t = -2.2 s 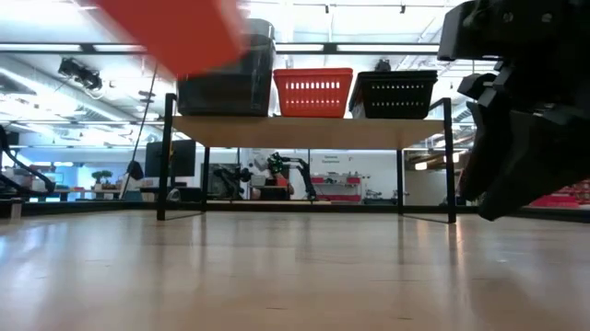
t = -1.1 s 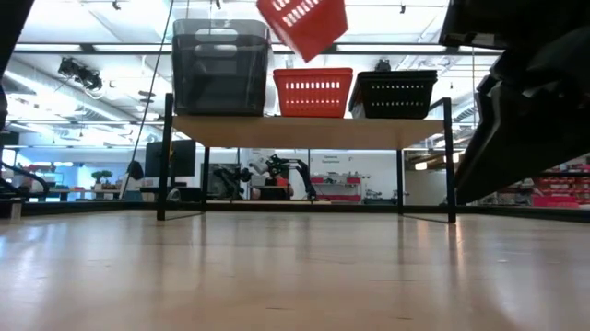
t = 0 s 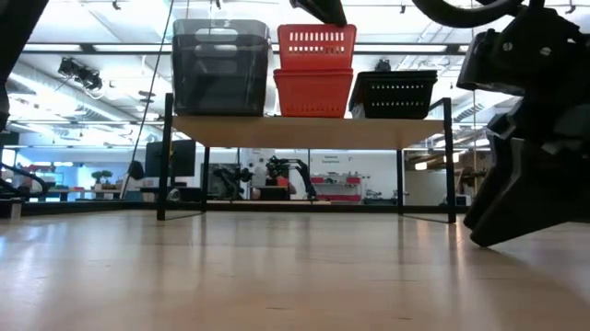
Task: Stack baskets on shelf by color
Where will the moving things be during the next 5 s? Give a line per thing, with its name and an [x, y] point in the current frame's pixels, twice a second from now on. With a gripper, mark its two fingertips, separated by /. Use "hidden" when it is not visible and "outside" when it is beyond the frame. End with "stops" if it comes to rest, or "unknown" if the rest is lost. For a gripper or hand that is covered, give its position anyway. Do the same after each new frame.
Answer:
red plastic basket: [315, 63] [315, 63] [315, 65] [314, 75] [313, 85] [313, 91] stops
robot's left gripper: [337, 28]/[340, 25] outside [328, 23]/[330, 18] [319, 43]/[322, 41] outside outside outside outside outside outside outside
robot's right gripper: [478, 246]/[471, 230] [478, 247]/[471, 232] [477, 247]/[470, 232] [477, 247]/[470, 232] [476, 247]/[469, 232] [438, 79]/[425, 87] outside outside/[491, 8] outside outside [458, 3]/[452, 10]

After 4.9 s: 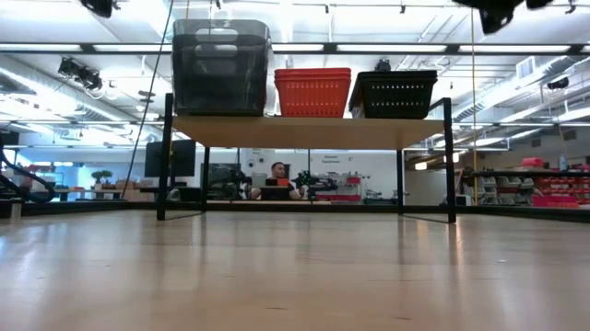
robot's left gripper: outside outside outside outside [141, 19]/[140, 19] [146, 36]/[146, 36] [146, 48]/[146, 48] [156, 84]/[155, 84] [156, 88]/[154, 87] stops
robot's right gripper: outside [471, 35]/[468, 39] [474, 53]/[471, 56] [479, 60]/[475, 61] [480, 64]/[480, 64] [471, 77]/[471, 77] [462, 84]/[461, 85] [454, 98]/[454, 99] stops

